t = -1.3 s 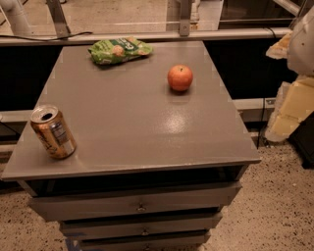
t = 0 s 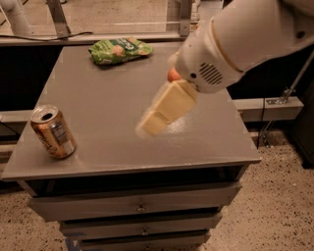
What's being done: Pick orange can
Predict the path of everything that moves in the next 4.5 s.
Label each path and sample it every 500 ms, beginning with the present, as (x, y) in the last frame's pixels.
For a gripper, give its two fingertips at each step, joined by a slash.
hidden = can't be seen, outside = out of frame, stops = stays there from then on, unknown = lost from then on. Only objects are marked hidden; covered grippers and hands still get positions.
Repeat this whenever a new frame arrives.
orange can: (53, 132) (53, 132) (53, 132) (53, 132) (53, 132) (53, 132) (53, 132) (54, 129) (54, 120) (53, 111)
robot gripper: (140, 133)/(169, 60) (99, 132)/(141, 55) (58, 131)/(113, 51) (61, 147)/(111, 67) (61, 161)/(105, 85) (56, 165)/(95, 93) (45, 167)/(86, 100) (41, 150)/(66, 112) (40, 135)/(59, 109) (40, 125)/(58, 101)

